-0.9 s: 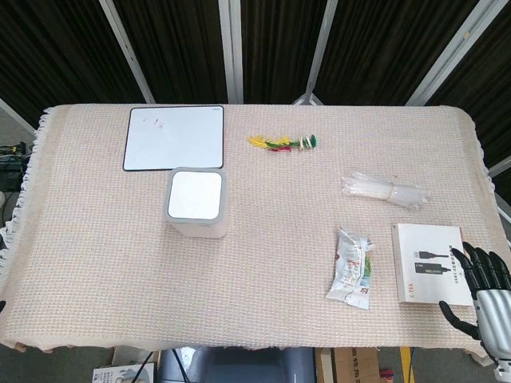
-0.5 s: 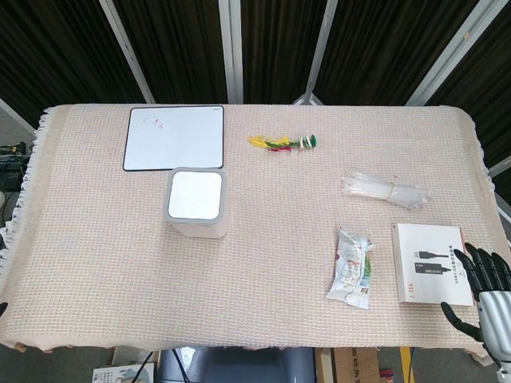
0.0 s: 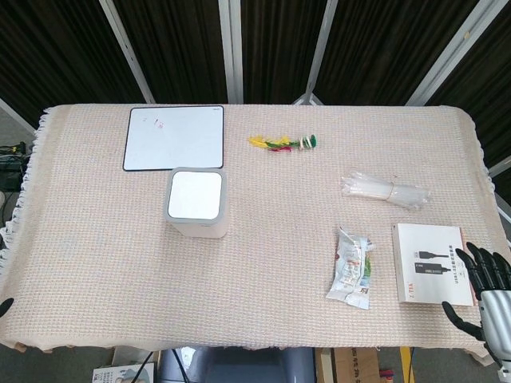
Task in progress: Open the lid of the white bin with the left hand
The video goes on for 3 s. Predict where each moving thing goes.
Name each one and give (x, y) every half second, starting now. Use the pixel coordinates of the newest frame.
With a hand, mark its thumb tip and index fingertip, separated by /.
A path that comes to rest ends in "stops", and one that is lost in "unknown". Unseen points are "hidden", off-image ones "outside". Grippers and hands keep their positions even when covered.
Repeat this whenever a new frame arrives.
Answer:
left robot hand: (12, 300)/(0, 247) (54, 263)/(52, 210) (122, 210)/(137, 180) (148, 211)/(164, 191) (179, 226)/(194, 206) (179, 228)/(191, 204) (143, 228)/(152, 188)

